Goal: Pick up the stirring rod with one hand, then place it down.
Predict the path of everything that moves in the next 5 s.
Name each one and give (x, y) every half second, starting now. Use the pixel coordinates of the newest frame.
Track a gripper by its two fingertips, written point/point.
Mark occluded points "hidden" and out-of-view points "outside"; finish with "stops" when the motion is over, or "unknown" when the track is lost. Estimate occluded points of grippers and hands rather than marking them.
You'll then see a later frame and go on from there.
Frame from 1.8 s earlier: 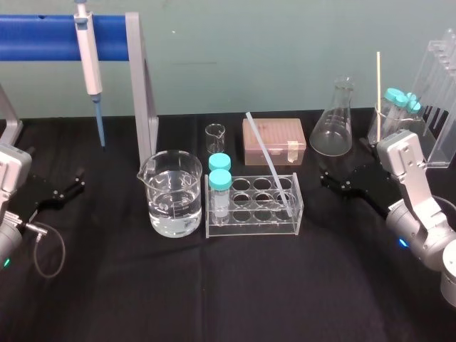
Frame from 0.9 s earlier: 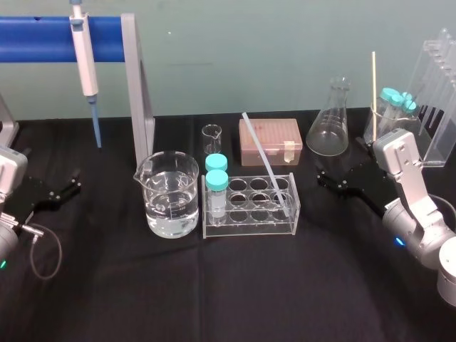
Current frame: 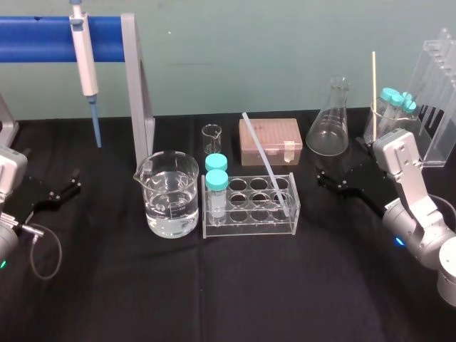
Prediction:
robot's right gripper: (317, 162)/(355, 140) (317, 162)/(355, 140) (297, 153)/(333, 127) (269, 144)/(303, 115) (260, 134)/(291, 106) (249, 127)/(276, 102) (240, 134)/(264, 114) (236, 142)/(258, 124) (236, 142)/(259, 124) (238, 140)/(257, 125) (244, 136)/(252, 129)

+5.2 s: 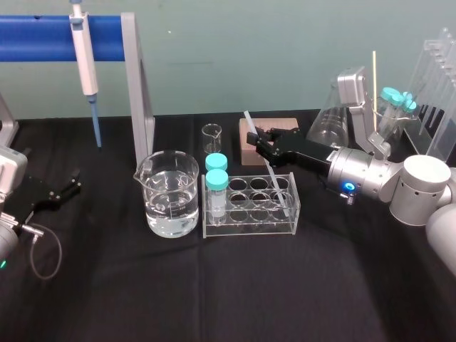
translucent white stirring rod: (266, 164) (267, 162) (268, 158) (270, 142) (277, 116) (289, 112) (300, 124) (307, 133) (311, 135) stops
robot's right gripper: (247, 135)/(251, 131) (249, 134)/(251, 132) (250, 132)/(252, 130) (251, 111)/(254, 109) (260, 83)/(262, 80) (279, 79)/(283, 77) (290, 93)/(294, 91) (299, 101)/(303, 100) stops

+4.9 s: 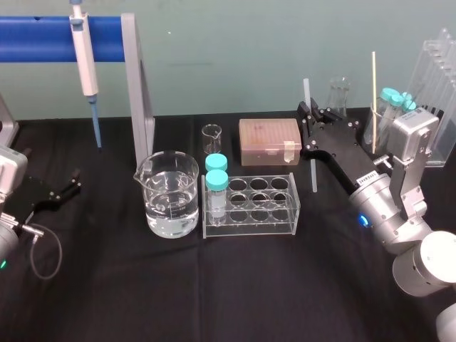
translucent white stirring rod: (311, 135) (311, 135) (311, 135) (311, 135) (311, 135) (311, 135) (307, 134) (297, 129) (282, 125) (269, 131) (265, 140)
robot's right gripper: (301, 102)/(305, 101) (301, 102)/(305, 101) (301, 103)/(305, 101) (301, 103)/(305, 101) (301, 103)/(305, 101) (301, 103)/(305, 101) (298, 104)/(302, 102) (286, 100)/(290, 98) (269, 95)/(273, 92) (256, 101)/(259, 99) (250, 113)/(253, 111)

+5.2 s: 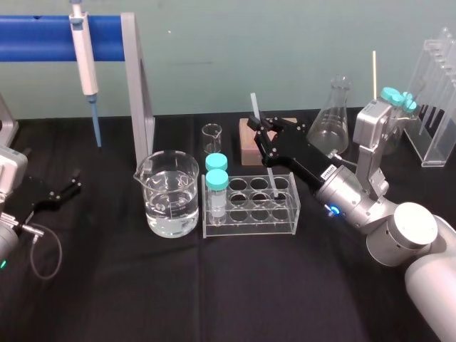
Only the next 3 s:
translucent white stirring rod: (264, 145) (269, 152) (270, 155) (266, 161) (264, 165) stops
robot's right gripper: (250, 117)/(253, 115) (256, 125)/(259, 123) (258, 126)/(261, 124) (253, 126)/(262, 121) (245, 130)/(267, 115) (247, 125)/(279, 106) (288, 115)/(326, 107)

